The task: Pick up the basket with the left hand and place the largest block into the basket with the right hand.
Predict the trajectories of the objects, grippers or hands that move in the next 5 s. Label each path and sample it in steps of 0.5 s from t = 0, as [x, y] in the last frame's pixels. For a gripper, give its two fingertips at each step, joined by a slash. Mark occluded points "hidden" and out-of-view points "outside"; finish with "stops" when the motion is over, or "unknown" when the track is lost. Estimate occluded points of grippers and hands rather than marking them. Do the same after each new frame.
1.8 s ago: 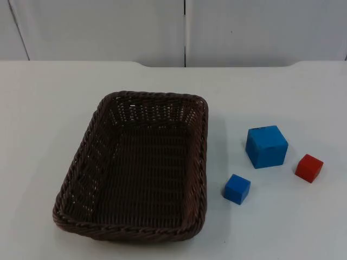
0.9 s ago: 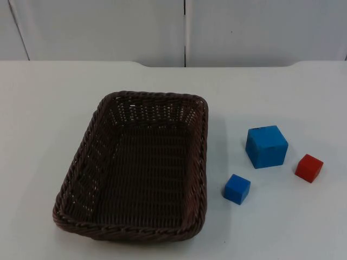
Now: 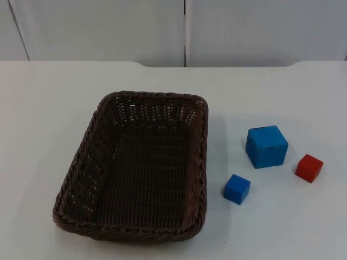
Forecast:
robot's left gripper: outside outside outside outside outside/[33, 71] [32, 109]/[84, 109] [54, 134]/[100, 134] [68, 158]/[113, 158] [77, 171]/[118, 172] [96, 172]/[102, 172] [95, 167]/[102, 166]

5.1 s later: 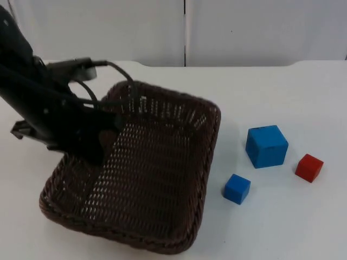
dark brown wicker basket: [137, 168] [130, 128] [130, 144] [129, 160] [129, 169] stops
robot's left gripper: [94, 156]/[101, 156] [80, 123]/[88, 122] [73, 173]/[81, 170] [72, 172]/[80, 169] stops
robot's right gripper: outside outside outside outside outside outside outside outside [288, 120]/[338, 112] [249, 113]/[296, 109] [241, 138]/[285, 131]

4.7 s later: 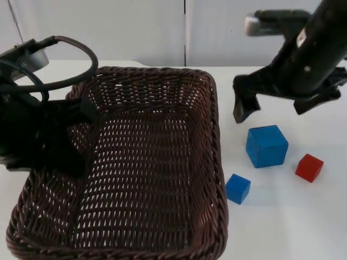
large blue cube: [266, 146] [266, 146] [266, 146] [268, 135] [284, 78] [315, 29] [316, 31] [265, 56] [212, 72] [179, 88] [165, 111]
robot's right gripper: [243, 119]/[289, 113] [239, 142]/[282, 137] [237, 154]/[280, 148] [245, 149]/[267, 145] [261, 75]/[286, 71] [294, 28]/[323, 23] [291, 33]/[319, 27] [240, 59]/[266, 48] [179, 77]/[204, 60] [145, 92]/[169, 77] [137, 120]/[159, 104]

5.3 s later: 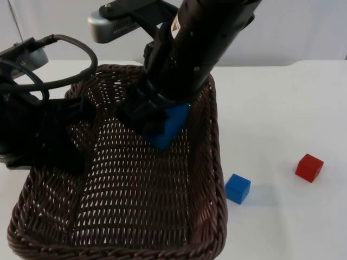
dark brown wicker basket: [128, 168] [128, 169] [128, 171] [128, 171] [123, 163] [133, 162] [140, 162] stops
large blue cube: [164, 121] [162, 126] [161, 128] [162, 128] [159, 121] [162, 129] stops
robot's left gripper: [73, 168]/[81, 166] [72, 169]/[80, 167] [72, 170]/[80, 167] [73, 171]/[80, 168] [70, 162]/[78, 160] [80, 180]/[87, 179] [93, 159]/[105, 156] [70, 162]/[117, 155] [55, 131]/[105, 127] [29, 118]/[85, 114] outside/[42, 36]
robot's right gripper: [137, 125]/[160, 108] [136, 123]/[166, 101] [157, 81]/[190, 59] [233, 93]/[267, 68] [289, 85]/[322, 59] [333, 121]/outside [335, 139]/outside [325, 120]/outside [323, 109]/outside outside outside

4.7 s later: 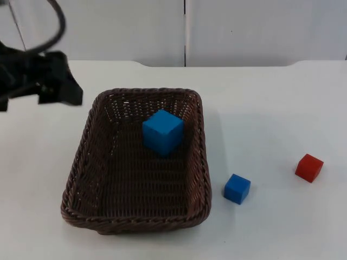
robot's left gripper: [11, 102]/[71, 96] outside outside outside outside outside outside stops

